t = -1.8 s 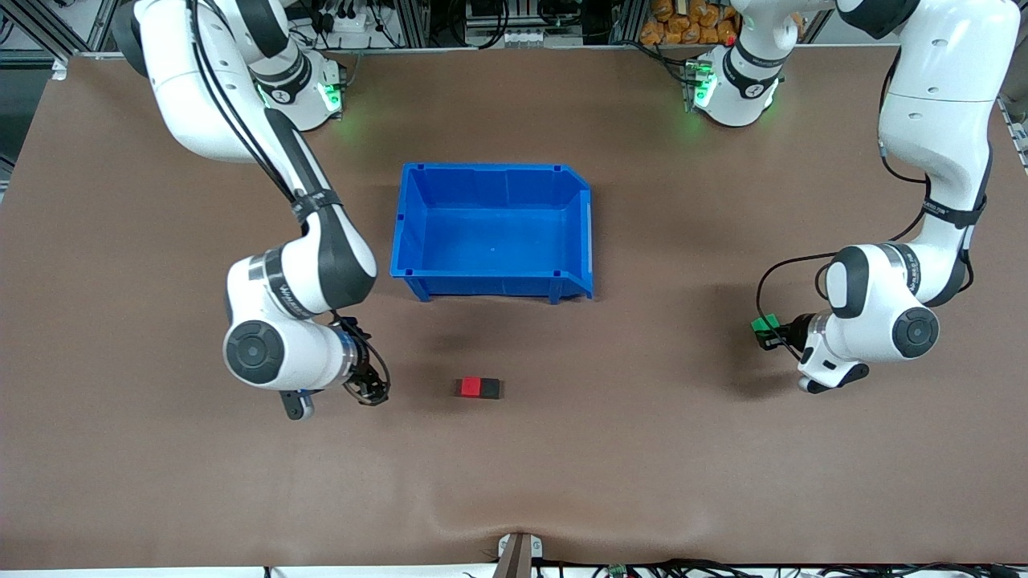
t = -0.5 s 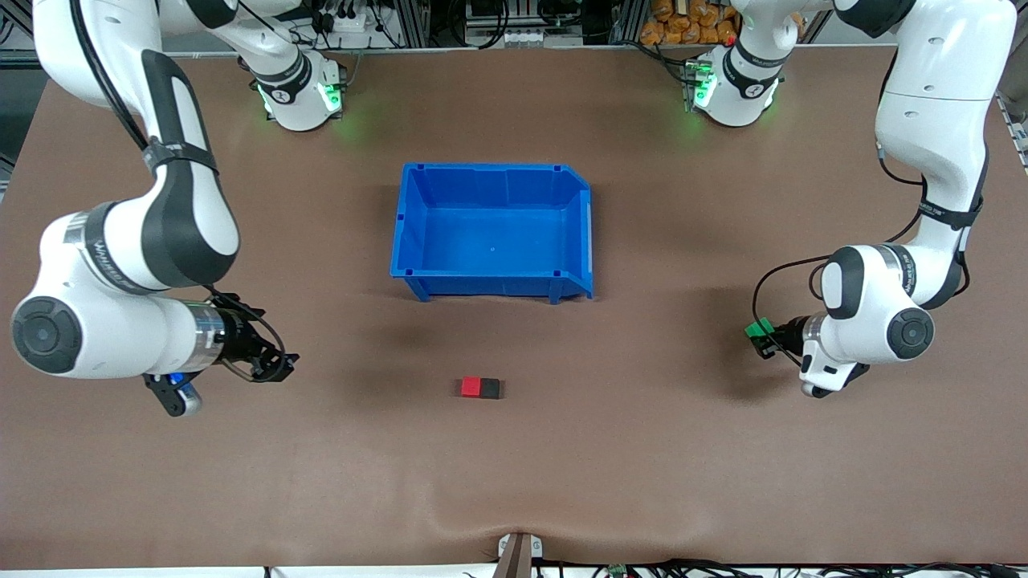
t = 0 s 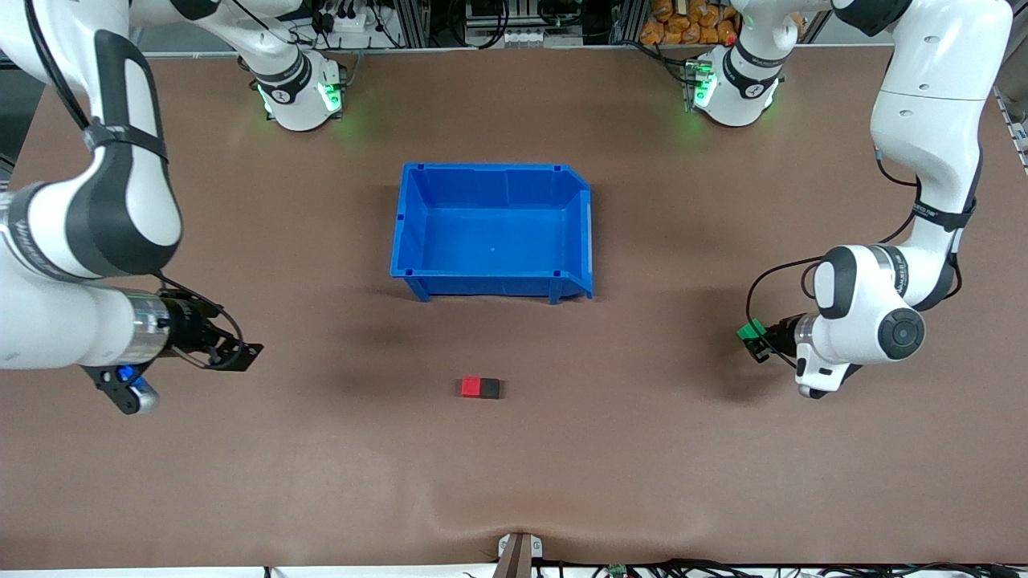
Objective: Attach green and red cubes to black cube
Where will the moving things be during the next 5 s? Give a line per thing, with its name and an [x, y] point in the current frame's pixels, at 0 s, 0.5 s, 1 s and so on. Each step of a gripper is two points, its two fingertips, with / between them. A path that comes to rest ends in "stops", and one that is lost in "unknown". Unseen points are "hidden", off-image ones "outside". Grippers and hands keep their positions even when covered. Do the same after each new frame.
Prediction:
green cube: [750, 334] [731, 336] [720, 336] [711, 336] [703, 337] [693, 337] [683, 336] [677, 336] [667, 334] [650, 337] [633, 339]
robot's left gripper: [750, 344]/[764, 335] [732, 346]/[745, 334] [722, 347]/[733, 334] [715, 347]/[726, 333] [706, 348]/[715, 333] [698, 349]/[706, 334] [686, 348]/[694, 332] [684, 347]/[692, 331] [672, 346]/[679, 329] [654, 346]/[660, 329] [643, 346]/[648, 328]
robot's right gripper: [219, 312]/[256, 348] [182, 303]/[223, 334] [141, 295]/[188, 321] [100, 281]/[151, 301] [66, 260]/[120, 273] [31, 238]/[88, 249] [22, 213]/[82, 225] [31, 196]/[90, 207] [37, 170]/[98, 174] [36, 171]/[97, 174] [26, 171]/[88, 175]

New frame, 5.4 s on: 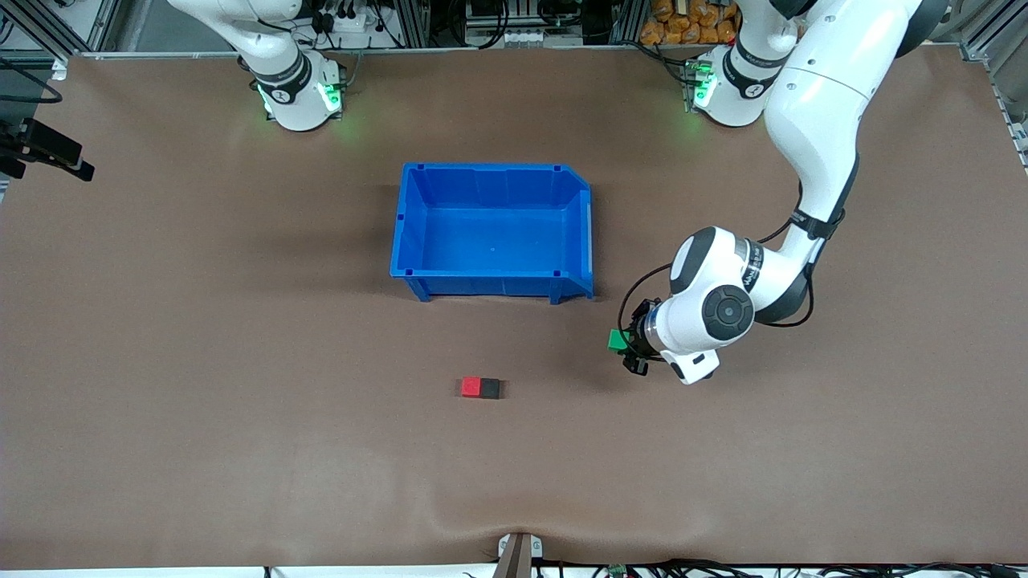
green cube: [618, 340] [611, 344] [607, 350] [604, 356] [597, 363] [582, 372] [567, 380] [550, 384] [533, 387] [526, 389] [521, 390]
robot's left gripper: [624, 349]/[628, 331] [618, 352]/[621, 334] [614, 359]/[616, 341] [610, 362]/[612, 344] [608, 374]/[610, 355] [594, 389]/[596, 371] [572, 392]/[575, 374] [547, 394]/[548, 376] [539, 397]/[539, 379] [529, 398]/[528, 380] [526, 399]/[525, 381]

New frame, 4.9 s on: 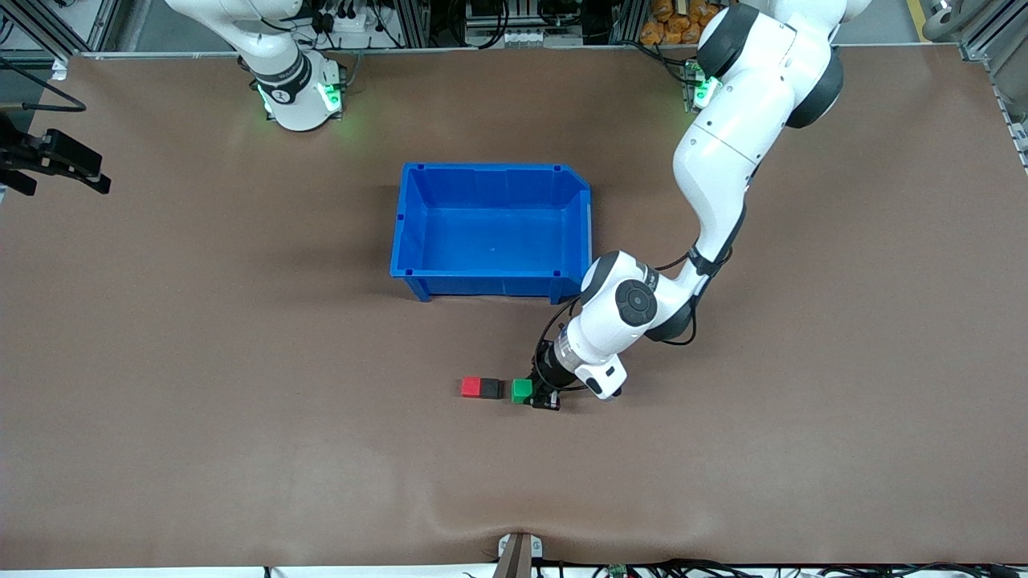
robot's left gripper: [527, 399]/[526, 382] [521, 401]/[521, 383] [516, 399]/[516, 382] [514, 398]/[514, 381] [513, 397]/[513, 381] [515, 402]/[515, 376] [517, 409]/[516, 369] [517, 410]/[516, 370] [516, 408]/[516, 366] [518, 408]/[519, 365] [542, 411]/[544, 367]

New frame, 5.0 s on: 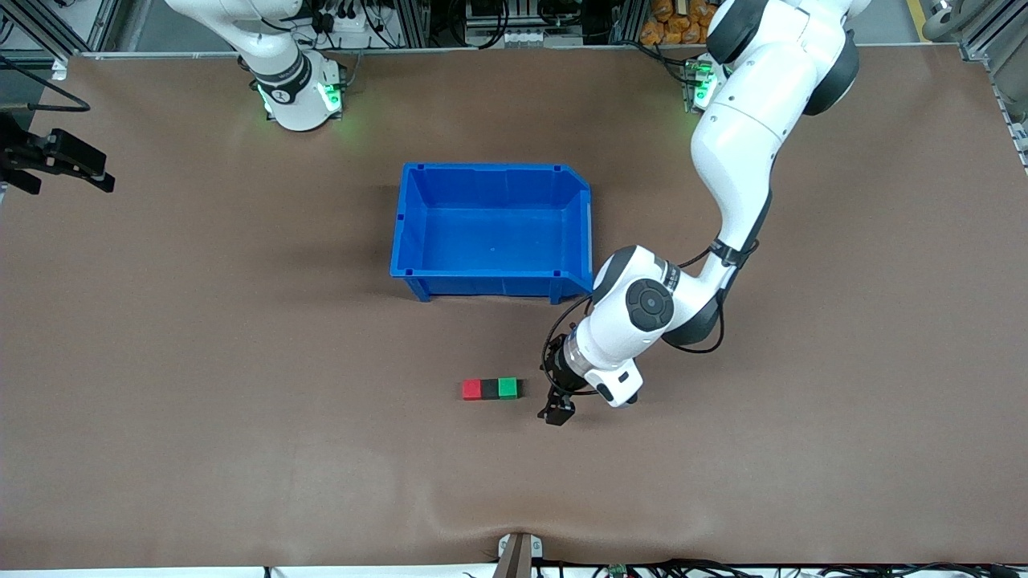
robot's left gripper: [542, 411]/[544, 367] [557, 409]/[562, 363] [569, 402]/[578, 357] [583, 392]/[596, 347] [602, 383]/[619, 337] [616, 378]/[638, 333] [634, 370]/[659, 326] [657, 357]/[687, 316] [687, 344]/[722, 306] [706, 330]/[746, 298] [724, 315]/[772, 290]

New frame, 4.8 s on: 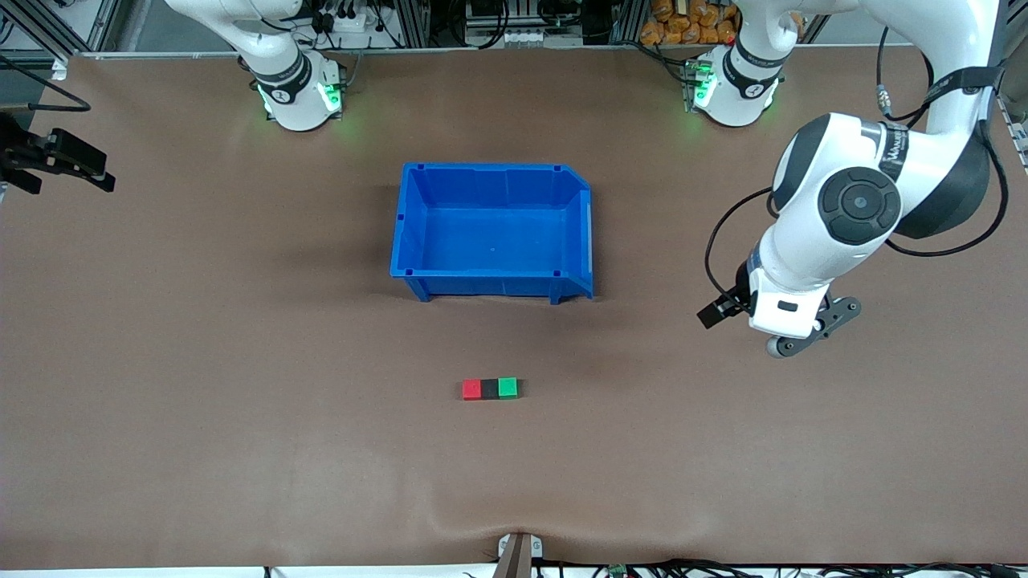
robot's left gripper: [715, 319]/[760, 292] [736, 299]/[789, 279] [748, 282]/[806, 269] [783, 266]/[846, 259] [811, 253]/[877, 249] [827, 244]/[894, 240] [836, 240]/[904, 234] [849, 232]/[918, 226] [864, 228]/[934, 222] [862, 228]/[933, 222] [853, 226]/[924, 221]

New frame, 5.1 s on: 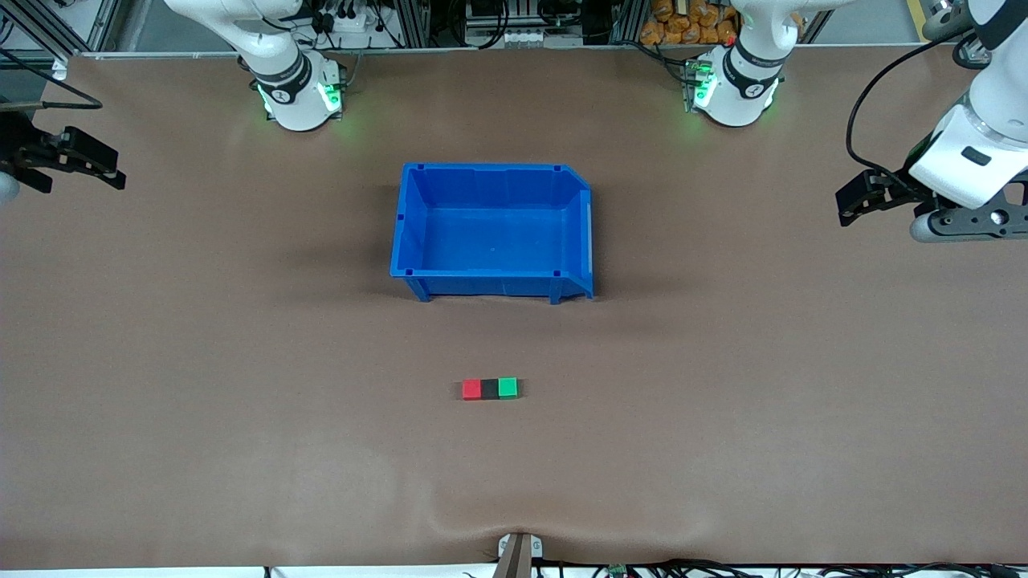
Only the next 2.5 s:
robot's left gripper: [850, 225]/[921, 221] [855, 216]/[926, 211] [857, 194]/[928, 189] [859, 190]/[930, 185] stops

